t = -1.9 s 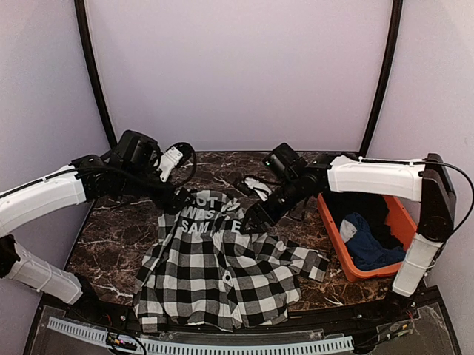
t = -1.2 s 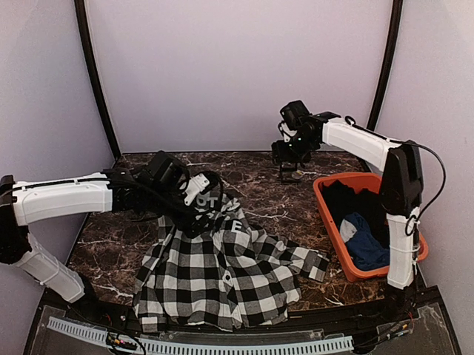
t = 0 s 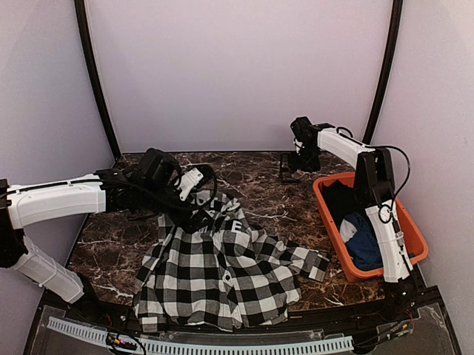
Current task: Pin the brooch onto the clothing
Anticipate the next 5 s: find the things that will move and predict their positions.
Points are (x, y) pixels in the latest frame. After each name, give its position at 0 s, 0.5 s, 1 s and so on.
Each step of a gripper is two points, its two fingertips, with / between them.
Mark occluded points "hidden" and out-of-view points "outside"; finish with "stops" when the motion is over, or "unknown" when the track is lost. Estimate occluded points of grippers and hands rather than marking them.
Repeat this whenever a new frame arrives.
round white brooch: (297, 175) (297, 175) (297, 174) (297, 173) (292, 167) (287, 161) (280, 169) (268, 205) (255, 211) (251, 217) (252, 220)
robot's left gripper: (193, 200)/(212, 221) (192, 200)/(212, 221) (193, 201)/(212, 222) (194, 202)/(212, 223) (194, 203)/(213, 224) (194, 203)/(213, 224) (192, 195)/(210, 210) (190, 176)/(209, 183) (216, 183)/(228, 178) (240, 195)/(246, 192) (250, 212)/(253, 210)
robot's right gripper: (293, 172)/(310, 170) (290, 176)/(307, 175) (292, 174)/(303, 173) (292, 174)/(301, 173) (292, 172)/(295, 173) (289, 170)/(290, 170) (267, 160)/(267, 160) (266, 211)/(267, 210) (250, 217)/(250, 217) (250, 225)/(249, 225) (251, 228)/(251, 227)

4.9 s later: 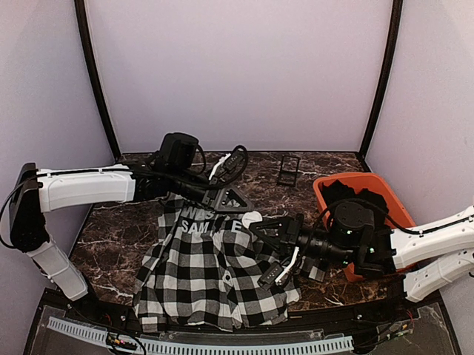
round white brooch: (252, 220) (252, 220) (253, 220) (252, 220) (240, 225) (231, 229) (231, 229) (230, 229) (227, 229) (228, 225) (228, 221)
robot's left gripper: (249, 211)/(252, 209) (254, 214)/(254, 213) (254, 215)/(254, 215) (254, 212)/(254, 212) (241, 220)/(241, 220) (234, 223)/(234, 223) (233, 223)/(233, 223) (232, 222)/(232, 222) (229, 223)/(230, 224) (229, 218)/(229, 219) (230, 213)/(230, 214)
robot's right gripper: (251, 227)/(251, 227) (251, 227)/(251, 227) (252, 228)/(251, 228) (255, 231)/(254, 215) (266, 149)/(275, 127) (245, 209)/(246, 206) (241, 224)/(241, 220) (236, 224)/(236, 221) (235, 225)/(235, 220) (238, 228)/(239, 222) (240, 221)/(239, 215)

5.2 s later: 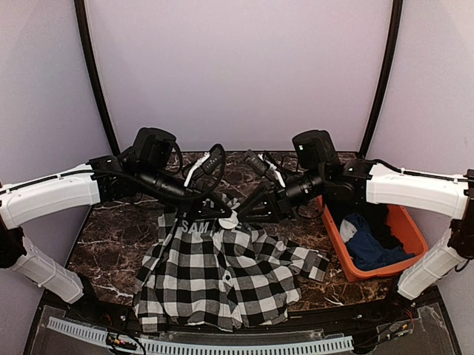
round white brooch: (228, 220) (230, 220) (231, 220) (234, 204) (235, 192) (232, 192) (231, 192) (226, 202) (221, 219) (220, 228) (220, 229)
robot's left gripper: (230, 213)/(230, 214) (232, 213)/(232, 213) (233, 215)/(233, 215) (208, 187)/(212, 198) (226, 203)/(226, 209) (227, 199)/(228, 203) (228, 201)/(228, 201) (225, 201)/(225, 202) (213, 224)/(213, 225) (215, 234)/(215, 235) (215, 234)/(215, 235)
robot's right gripper: (239, 218)/(238, 213) (237, 220)/(236, 216) (237, 219)/(236, 218) (245, 205)/(245, 204) (243, 184)/(243, 184) (238, 190)/(238, 190) (235, 194)/(236, 194) (235, 203)/(237, 197) (243, 226)/(242, 216) (231, 234)/(231, 226) (225, 230)/(225, 225)

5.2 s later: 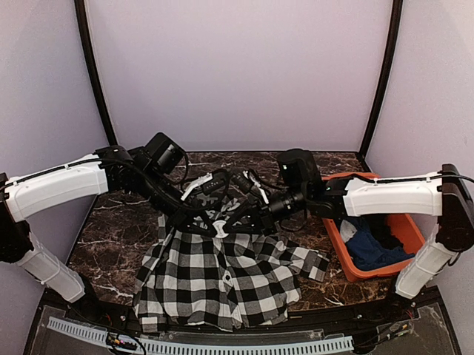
round white brooch: (220, 229) (231, 222) (234, 213) (233, 209) (230, 209) (226, 209) (221, 209) (221, 217) (223, 224) stops
robot's left gripper: (215, 234)/(215, 235) (199, 203)/(203, 222) (216, 200)/(221, 212) (221, 200)/(222, 207) (223, 204)/(224, 208) (225, 207)/(225, 208) (219, 210)/(219, 210) (217, 220)/(217, 221) (219, 222)/(219, 223) stops
robot's right gripper: (224, 230)/(224, 229) (236, 223)/(236, 223) (236, 216)/(236, 216) (235, 211)/(236, 210) (233, 212)/(233, 211) (231, 210)/(232, 210) (235, 205)/(238, 199) (231, 220)/(231, 210) (230, 226)/(230, 219) (228, 225)/(228, 224) (229, 221)/(229, 221)

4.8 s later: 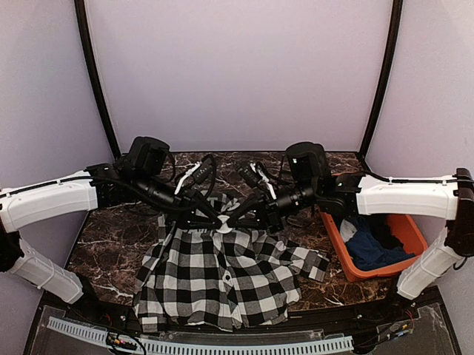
round white brooch: (224, 224) (226, 220) (227, 218) (227, 219) (227, 219) (227, 218) (227, 217) (229, 213) (236, 203) (236, 199) (236, 197)
robot's left gripper: (221, 221)/(220, 225) (223, 222)/(223, 223) (224, 220)/(223, 221) (224, 221)/(224, 222) (224, 222)/(224, 222) (224, 222)/(224, 222) (224, 221)/(224, 221) (226, 215)/(224, 221) (225, 205)/(225, 209) (230, 197)/(230, 198) (231, 199)/(231, 199)
robot's right gripper: (228, 224)/(228, 223) (230, 221)/(230, 218) (231, 220)/(231, 218) (234, 220)/(234, 217) (235, 219)/(235, 215) (234, 221)/(234, 217) (233, 219)/(233, 217) (234, 215)/(234, 215) (242, 206)/(242, 205) (242, 202)/(242, 201) (242, 200)/(242, 199)

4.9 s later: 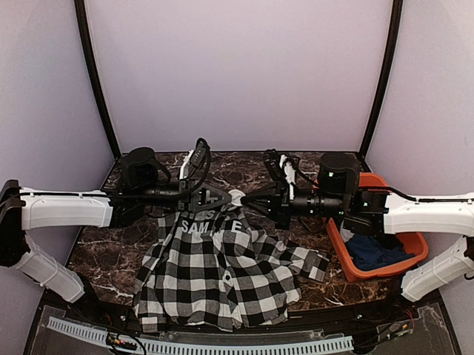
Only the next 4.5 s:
round white brooch: (236, 197) (236, 197) (234, 195) (233, 196) (242, 187) (247, 186) (242, 201) (237, 217) (235, 223) (234, 224)
robot's left gripper: (231, 198)/(230, 199) (231, 199)/(231, 200) (232, 197)/(232, 198) (232, 198)/(232, 199) (211, 185)/(211, 190) (198, 198)/(211, 210) (200, 222)/(215, 232) (214, 225)/(223, 224) (211, 230)/(221, 227) (209, 236)/(219, 232)
robot's right gripper: (242, 200)/(242, 200) (241, 199)/(241, 198) (239, 198)/(239, 197) (239, 199)/(239, 198) (247, 190)/(247, 189) (258, 187)/(259, 187) (243, 209)/(244, 209) (239, 222)/(240, 222) stops

